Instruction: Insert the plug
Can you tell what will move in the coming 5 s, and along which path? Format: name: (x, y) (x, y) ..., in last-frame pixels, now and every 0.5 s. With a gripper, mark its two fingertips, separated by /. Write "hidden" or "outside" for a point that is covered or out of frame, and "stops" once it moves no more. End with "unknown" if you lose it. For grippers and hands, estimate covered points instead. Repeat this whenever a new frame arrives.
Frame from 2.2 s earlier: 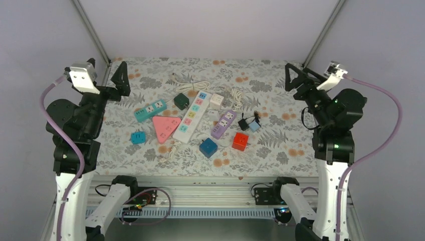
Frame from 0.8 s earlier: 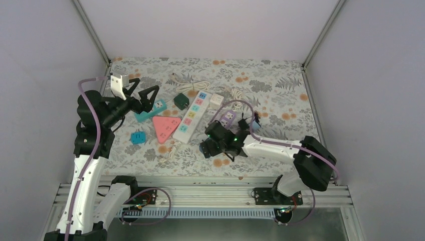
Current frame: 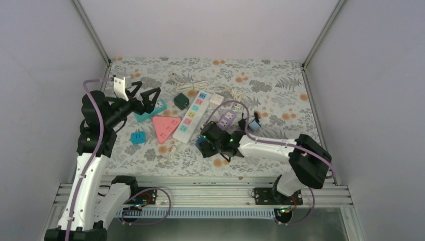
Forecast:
dark blue cube socket: (205, 144) (209, 113) (207, 107) (206, 105) (207, 106) (210, 109) (211, 111) (207, 105) (202, 99) (198, 100) (195, 102)
robot's left gripper: (141, 83)/(159, 89) (162, 86)/(177, 95) (195, 92)/(204, 112) (202, 96)/(208, 113) (202, 95)/(209, 112) (202, 100)/(210, 117) (202, 102)/(210, 118) (204, 103)/(210, 112) (190, 97)/(197, 95) (191, 101)/(195, 93) (190, 106)/(193, 97)
robot's right gripper: (200, 148)/(213, 142) (208, 113)/(218, 116) (206, 107)/(210, 113) (206, 104)/(210, 111) (206, 99)/(210, 104) (209, 106)/(214, 111) (209, 107)/(215, 112) (208, 104)/(217, 110) (215, 101)/(225, 88) (194, 100)/(205, 83) (193, 106)/(203, 91)

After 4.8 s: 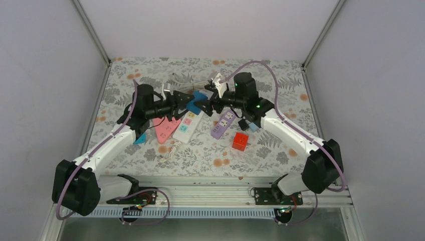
dark blue cube socket: (197, 103) (194, 101) (200, 94) (203, 91) (200, 92) (199, 94) (199, 95) (199, 95) (199, 96) (199, 98) (201, 100)
robot's left gripper: (190, 107)/(193, 97) (189, 105)/(192, 96) (169, 97)/(179, 86) (144, 92)/(164, 90) (148, 91)/(168, 92) (148, 90)/(168, 91) (149, 90)/(168, 90) (149, 90)/(169, 91) (150, 91)/(169, 91) stops
robot's right gripper: (194, 103)/(205, 87) (192, 106)/(198, 94) (192, 101)/(198, 92) (200, 94)/(208, 88) (196, 96)/(202, 89) (196, 98)/(201, 91) (196, 99)/(202, 92) (196, 100)/(201, 93) (196, 102)/(202, 94) (196, 103)/(202, 95) (198, 103)/(206, 96)

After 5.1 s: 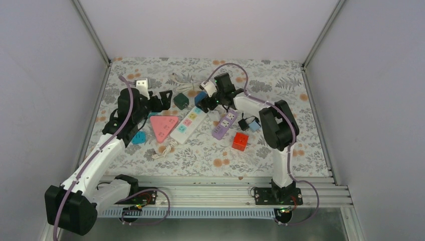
small white plug adapter: (214, 115) (214, 115) (214, 115) (214, 115) (214, 115) (212, 114) (202, 112) (197, 105) (194, 107) (194, 110) (193, 111)
robot's left gripper: (152, 92)/(171, 92) (154, 92)/(173, 92) (153, 96)/(171, 102) (161, 98)/(177, 102) (165, 97)/(180, 99) (166, 97)/(180, 98) (163, 96)/(178, 99) (175, 103)/(185, 106) (163, 99)/(176, 99) (158, 100)/(173, 99) (158, 101)/(173, 99)
robot's right gripper: (196, 105)/(207, 96) (203, 93)/(219, 86) (215, 111)/(231, 109) (209, 117)/(220, 112) (211, 119)/(216, 116) (209, 114)/(213, 111) (199, 117)/(203, 115) (193, 108)/(196, 107) (189, 107)/(193, 105) (192, 114)/(195, 111) (191, 114)/(194, 111)

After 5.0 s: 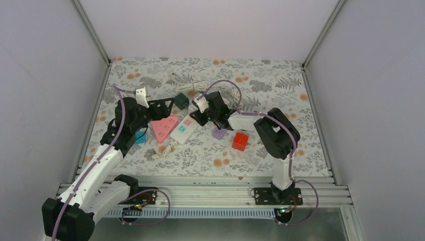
robot's left gripper: (158, 101)/(173, 99) (156, 102)/(172, 99) (156, 103)/(173, 101) (155, 104)/(172, 102) (156, 105)/(173, 103) (149, 102)/(167, 98) (150, 103)/(167, 99) (151, 103)/(169, 100) (152, 104)/(169, 100) (152, 106)/(170, 101) (155, 102)/(172, 99)
robot's right gripper: (191, 114)/(194, 111) (190, 113)/(194, 110) (189, 114)/(193, 111) (190, 115)/(193, 111) (190, 116)/(194, 112) (189, 118)/(199, 110) (186, 110)/(193, 104) (188, 111)/(192, 108) (188, 112)/(192, 108) (189, 113)/(194, 108) (198, 106)/(216, 101)

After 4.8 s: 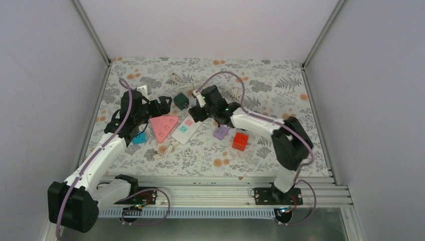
red cube socket: (240, 141) (240, 141) (240, 142) (240, 142) (239, 141) (228, 131) (219, 120) (216, 117) (215, 118) (214, 119) (216, 122)
robot's left gripper: (154, 103)/(171, 99) (157, 100)/(174, 98) (161, 97)/(177, 96) (163, 97)/(179, 98) (163, 102)/(178, 103) (175, 112)/(190, 113) (197, 117)/(210, 118) (205, 117)/(219, 118) (206, 119)/(220, 120) (208, 121)/(219, 119) (209, 122)/(220, 121)
robot's right gripper: (189, 111)/(204, 103) (224, 124)/(245, 127) (232, 133)/(252, 139) (231, 130)/(250, 136) (235, 133)/(248, 137) (227, 121)/(238, 126) (218, 109)/(225, 117) (216, 108)/(223, 115) (215, 109)/(222, 116) (214, 110)/(220, 117) (215, 112)/(221, 120)

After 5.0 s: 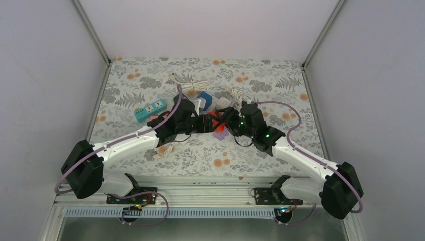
red cube socket: (216, 122) (203, 117) (187, 111) (185, 119) (183, 124) stops
robot's left gripper: (210, 122)/(220, 121) (196, 115)/(208, 120) (181, 107)/(192, 115) (180, 114)/(188, 123) (177, 121)/(185, 129) stops
robot's right gripper: (215, 113)/(222, 121) (226, 106)/(237, 117) (234, 112)/(249, 121) (232, 114)/(248, 122) (232, 117)/(248, 125) stops

